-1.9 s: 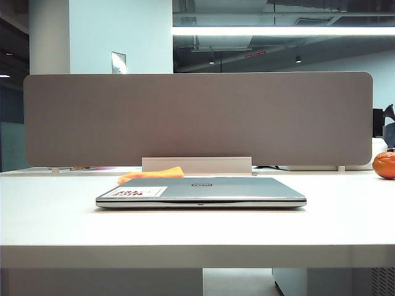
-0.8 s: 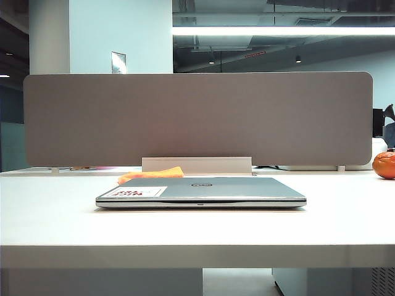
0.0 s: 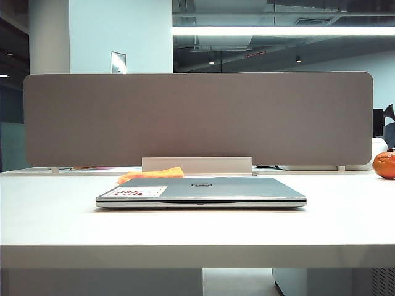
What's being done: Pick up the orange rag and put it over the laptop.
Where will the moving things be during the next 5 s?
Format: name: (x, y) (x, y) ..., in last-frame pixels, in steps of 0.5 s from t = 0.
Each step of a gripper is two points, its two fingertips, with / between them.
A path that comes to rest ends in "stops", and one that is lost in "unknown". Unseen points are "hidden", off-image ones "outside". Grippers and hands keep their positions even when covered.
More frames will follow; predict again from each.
robot's left gripper: outside outside outside outside outside outside (34, 79)/(36, 79) (64, 90)/(66, 89) (97, 112)/(98, 111) (107, 137)/(122, 129) (118, 166)/(134, 157)

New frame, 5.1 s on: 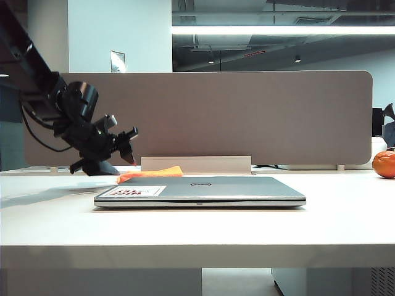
orange rag: (150, 176) (150, 176) (152, 175) (149, 169) (140, 147) (188, 120) (183, 141) (202, 153) (206, 160) (208, 163) (207, 179)
robot's left gripper: (118, 172)/(135, 164) (118, 180)/(135, 171) (124, 178)/(129, 175) (131, 166)/(132, 166) (143, 115)/(145, 114) (176, 87)/(178, 86) (189, 102)/(191, 101) (212, 118)/(213, 116) (213, 125)/(228, 106) (218, 125)/(231, 101) (175, 165)/(197, 150)

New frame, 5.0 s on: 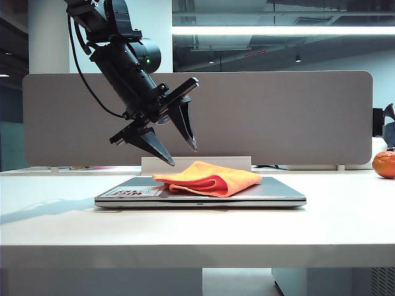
robot's left gripper: (175, 165)/(197, 151) (170, 148)/(171, 147) (131, 83)/(133, 82) outside (27, 20)/(30, 19) (2, 31)/(4, 31) outside outside stops

